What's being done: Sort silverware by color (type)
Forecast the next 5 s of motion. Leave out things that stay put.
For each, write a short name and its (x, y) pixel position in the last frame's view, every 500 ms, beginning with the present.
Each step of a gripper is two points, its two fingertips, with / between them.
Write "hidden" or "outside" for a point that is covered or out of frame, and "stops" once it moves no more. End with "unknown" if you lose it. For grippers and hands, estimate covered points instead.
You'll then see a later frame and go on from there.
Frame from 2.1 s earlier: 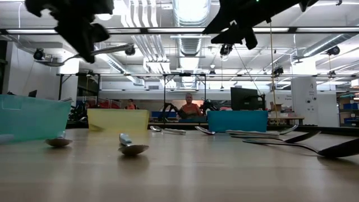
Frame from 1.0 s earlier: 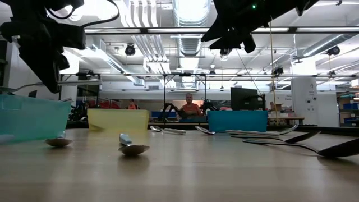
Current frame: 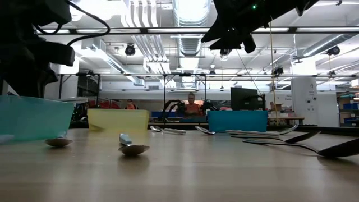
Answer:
robot's left gripper: (38, 112)/(37, 112) (38, 112)/(36, 112) (52, 94)/(50, 94) (53, 93)/(52, 92) (89, 73)/(88, 71) (125, 50)/(125, 50) (135, 50)/(134, 50) (133, 53)/(133, 53) (133, 54)/(132, 55) (134, 53)/(133, 54) (135, 51)/(135, 51)
robot's right gripper: (202, 42)/(209, 48) (202, 42)/(209, 48) (203, 44)/(210, 50) (202, 44)/(210, 51) (201, 50)/(208, 56) (192, 40)/(200, 48) (201, 63)/(209, 64) (227, 79)/(234, 81) (248, 92)/(256, 94) (279, 117)/(287, 116) (252, 130)/(261, 129)

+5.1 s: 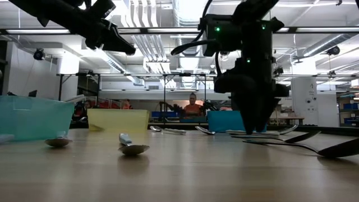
black spoon: (276, 137) (276, 137) (262, 128) (236, 132) (209, 135) (199, 136) stops
robot's left gripper: (135, 51)/(135, 51) (135, 51)/(135, 51) (135, 50)/(135, 51) (135, 50)/(135, 51) (135, 50)/(135, 50) (135, 50)/(135, 50) (131, 70)/(131, 69) (162, 91)/(161, 90) (191, 115)/(190, 115) (192, 130)/(189, 132) (189, 145)/(187, 147)
robot's right gripper: (251, 134)/(259, 133) (259, 145)/(262, 144) (243, 124)/(243, 124) (220, 108)/(220, 108) (203, 102)/(203, 102) (200, 100)/(200, 100) (192, 79)/(192, 79) (177, 39)/(177, 39) (186, 36)/(186, 36) (190, 37)/(190, 37) (200, 39)/(200, 39)

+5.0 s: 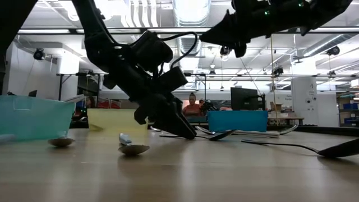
black spoon: (199, 136) (186, 113) (173, 90) (164, 70) (167, 63) (146, 68) (120, 84) (126, 78) (155, 68) (167, 70) (184, 108)
robot's left gripper: (189, 145)/(187, 147) (188, 141)/(188, 141) (178, 110)/(178, 110) (165, 62)/(165, 62) (168, 62)/(168, 62) (145, 67)/(145, 67) (115, 87)/(115, 87) (128, 78)/(128, 78) (161, 65)/(161, 65) (170, 68)/(170, 68) (161, 82)/(161, 82)
robot's right gripper: (200, 39)/(200, 39) (200, 34)/(200, 34) (210, 26)/(210, 26) (213, 44)/(214, 45) (205, 42)/(211, 54) (207, 54)/(215, 63) (214, 63)/(221, 68) (216, 63)/(224, 68) (196, 47)/(199, 57) (185, 57)/(189, 69) (186, 55)/(189, 67)

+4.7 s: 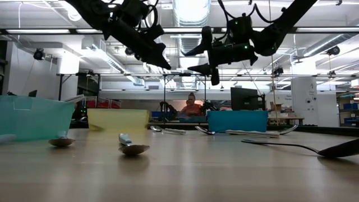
black spoon: (171, 71) (194, 132) (194, 133) (194, 133) (194, 133) (194, 133) (194, 133) (196, 133) (197, 121) (193, 100) (191, 84)
silver spoon: (237, 132) (248, 132) stops
robot's left gripper: (169, 69)/(170, 69) (161, 82)/(161, 82) (159, 68)/(159, 68) (148, 36)/(148, 36) (141, 36)/(141, 36) (140, 36)/(140, 36) (140, 37)/(140, 37) (140, 37)/(140, 37) (139, 38)/(139, 38) (141, 37)/(141, 37) (146, 57)/(143, 51)
robot's right gripper: (184, 56)/(187, 67) (189, 60)/(194, 72) (193, 71)/(203, 80) (184, 90)/(198, 99) (189, 120)/(202, 121) (190, 135)/(204, 134) (188, 136)/(201, 135) (201, 141)/(201, 141) (198, 121)/(198, 121) (193, 96)/(193, 96) (192, 85)/(192, 85)

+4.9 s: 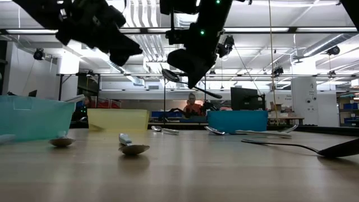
black spoon: (191, 85) (191, 82) (190, 81) (189, 81) (188, 74) (180, 65) (160, 56) (142, 49) (137, 48) (136, 51) (138, 53)
robot's left gripper: (141, 54)/(139, 49) (158, 72)/(157, 65) (172, 73)/(172, 66) (174, 72)/(174, 69) (173, 71)/(173, 71) (169, 58)/(169, 58) (151, 45)/(151, 45) (133, 47)/(133, 47) (130, 46)/(130, 46) (129, 49)/(129, 49) (130, 53)/(130, 53)
robot's right gripper: (193, 87)/(193, 87) (191, 83)/(192, 83) (191, 83)/(191, 83) (191, 83)/(191, 83) (190, 81)/(191, 80) (187, 66)/(194, 64) (193, 33)/(200, 33) (180, 32)/(184, 39) (166, 46)/(168, 53) (160, 51)/(162, 57) (158, 51)/(160, 57)

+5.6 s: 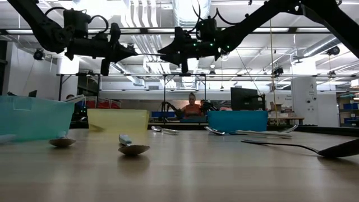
black spoon: (141, 54) (141, 54) (141, 53) (143, 57) (148, 66) (148, 72) (142, 79) (134, 92) (130, 99) (129, 101) (130, 103)
robot's left gripper: (134, 53)/(134, 53) (134, 53)/(134, 53) (134, 53)/(134, 53) (134, 54)/(135, 51) (130, 62)/(133, 56) (130, 55)/(133, 49) (136, 31)/(137, 24) (137, 34)/(138, 28) stops
robot's right gripper: (158, 52)/(160, 56) (158, 51)/(160, 54) (158, 52)/(158, 52) (158, 53)/(158, 53) (159, 61)/(159, 61) (159, 69)/(159, 69) (150, 74)/(150, 74) (146, 86)/(146, 86) (140, 91)/(140, 91) (139, 93)/(139, 93) (139, 94)/(139, 94)

